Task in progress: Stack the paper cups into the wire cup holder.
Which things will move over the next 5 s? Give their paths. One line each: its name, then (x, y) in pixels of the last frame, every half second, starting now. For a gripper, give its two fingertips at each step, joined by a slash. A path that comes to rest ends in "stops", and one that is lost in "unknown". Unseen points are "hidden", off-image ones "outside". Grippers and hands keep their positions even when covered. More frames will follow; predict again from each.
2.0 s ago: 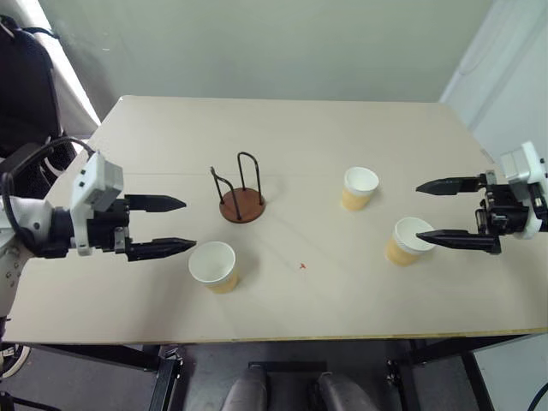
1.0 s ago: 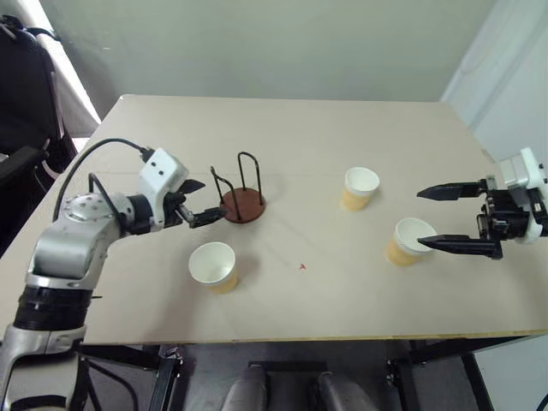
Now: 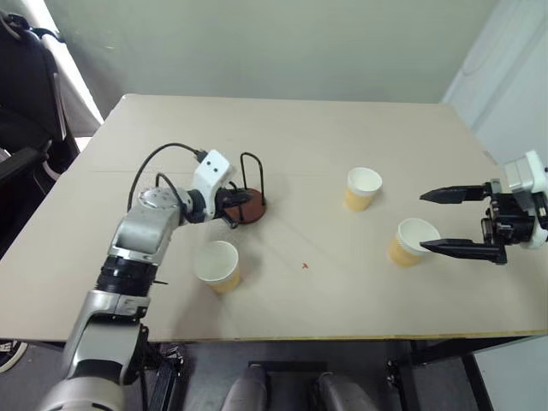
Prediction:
wire cup holder with wooden base: (241, 192) (299, 215) (313, 247) (312, 252) (310, 258) stops
yellow and white paper cup: (412, 241) (412, 241) (412, 241) (412, 241) (412, 241) (412, 241) (404, 220) (384, 168) (320, 212) (306, 253) (307, 253)
left gripper: (249, 194)/(253, 198) (300, 218)/(303, 223) (316, 248)/(319, 253) (290, 227)/(294, 248) (263, 205)/(268, 243) (228, 187)/(235, 233) (217, 187)/(225, 233) (208, 182)/(218, 228) (211, 187)/(220, 232) (207, 190)/(218, 235) (206, 192)/(218, 238)
right gripper: (420, 198)/(420, 244) (420, 195)/(419, 241) (423, 199)/(421, 246) (418, 209)/(417, 254) (413, 219)/(412, 261) (408, 231)/(406, 270) (402, 221)/(399, 249) (394, 176)/(387, 183) (336, 215)/(326, 230) (317, 224)/(323, 247) (340, 168)/(341, 212)

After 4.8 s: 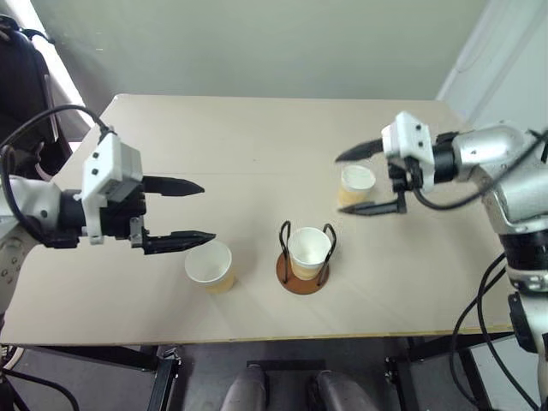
yellow and white paper cup: (360, 188) (355, 187) (352, 186) (326, 164) (315, 188) (308, 226) (305, 248) (305, 248) (305, 248) (306, 248) (311, 248)
yellow and white paper cup: (214, 266) (208, 266) (207, 266) (207, 266) (207, 266) (207, 266) (207, 266) (207, 266) (217, 248) (243, 188) (291, 200)
left gripper: (205, 190)/(217, 235) (209, 195)/(220, 241) (207, 195)/(219, 241) (207, 195)/(219, 240) (209, 196)/(220, 242) (210, 199)/(221, 244) (215, 219)/(221, 265) (223, 254)/(221, 294) (230, 251)/(230, 272) (249, 201)/(254, 206) (293, 211)/(298, 220)
right gripper: (335, 160)/(337, 210) (348, 179)/(348, 216) (350, 190)/(348, 202) (339, 169)/(333, 180) (329, 176)/(330, 202) (320, 193)/(332, 235) (360, 177)/(376, 231) (424, 140)/(435, 198) (421, 142)/(427, 201) (424, 141)/(428, 201) (426, 148)/(425, 207)

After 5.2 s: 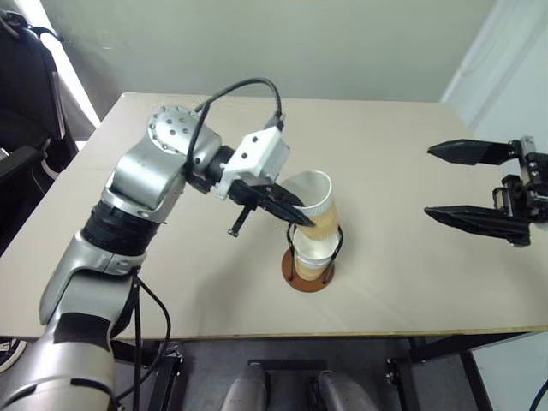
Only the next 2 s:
yellow and white paper cup: (310, 205) (317, 225) (316, 243) stops
left gripper: (310, 216)/(315, 225) (318, 223)/(310, 245) (293, 204)/(282, 243) (217, 191)/(219, 231) (176, 213)/(179, 248)
right gripper: (426, 151)/(424, 210) (429, 153)/(427, 213) (431, 171)/(428, 227) (445, 200)/(442, 248) (467, 208)/(462, 251)

